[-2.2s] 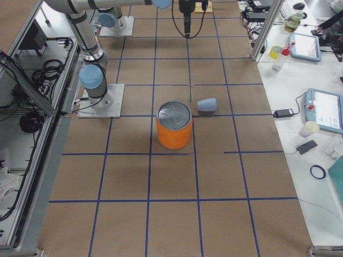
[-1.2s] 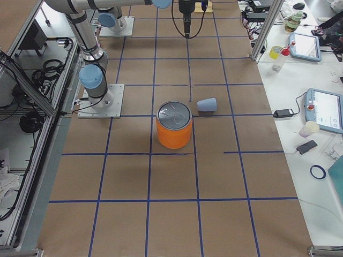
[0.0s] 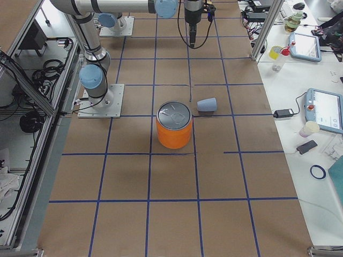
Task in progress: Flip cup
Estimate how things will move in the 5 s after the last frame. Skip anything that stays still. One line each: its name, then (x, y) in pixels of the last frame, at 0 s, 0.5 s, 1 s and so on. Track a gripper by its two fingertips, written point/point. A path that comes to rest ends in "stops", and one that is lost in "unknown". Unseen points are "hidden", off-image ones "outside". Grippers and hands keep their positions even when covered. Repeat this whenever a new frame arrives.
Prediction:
light blue cup: (207, 105) (207, 105) (207, 105) (207, 105) (207, 105) (208, 103) (209, 93) (203, 74) (198, 55) (196, 50) (194, 49)
robot's right gripper: (192, 36)/(192, 47) (201, 58)/(202, 70) (207, 82)/(209, 93) (208, 96)/(210, 107) (208, 101)/(210, 112) (208, 102)/(210, 112) (210, 86)/(214, 95) (204, 61)/(211, 68) (194, 49)/(204, 53) (190, 47)/(200, 47) (188, 51)/(198, 49)

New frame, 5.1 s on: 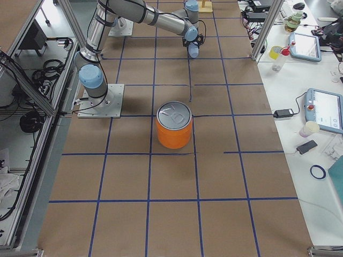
robot's left gripper: outside outside outside outside (185, 9)/(186, 10) (189, 25)/(190, 24) (190, 35)/(192, 33) (191, 43)/(194, 40) (193, 45)/(195, 41) (194, 44)/(195, 43) (198, 40)/(199, 40)
robot's right gripper: (188, 51)/(198, 49) (187, 51)/(198, 49) (189, 44)/(201, 42) (190, 35)/(204, 35) (180, 31)/(193, 37) (184, 29)/(189, 38) (189, 27)/(191, 37) stops

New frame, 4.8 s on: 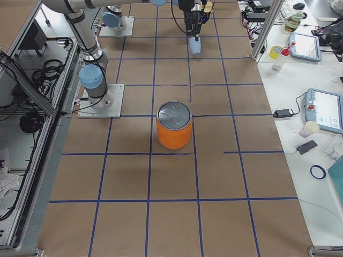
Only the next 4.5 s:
light blue cup: (195, 45) (199, 40) (201, 29) (202, 19) (205, 18) (208, 19) stops
robot's left gripper: (197, 42)/(197, 42) (203, 35)/(203, 35) (203, 29)/(203, 29) (202, 18)/(202, 19) (205, 16)/(205, 16) (206, 19)/(206, 19) (205, 20)/(204, 21) (204, 18)/(202, 20) (200, 4)/(198, 9) outside

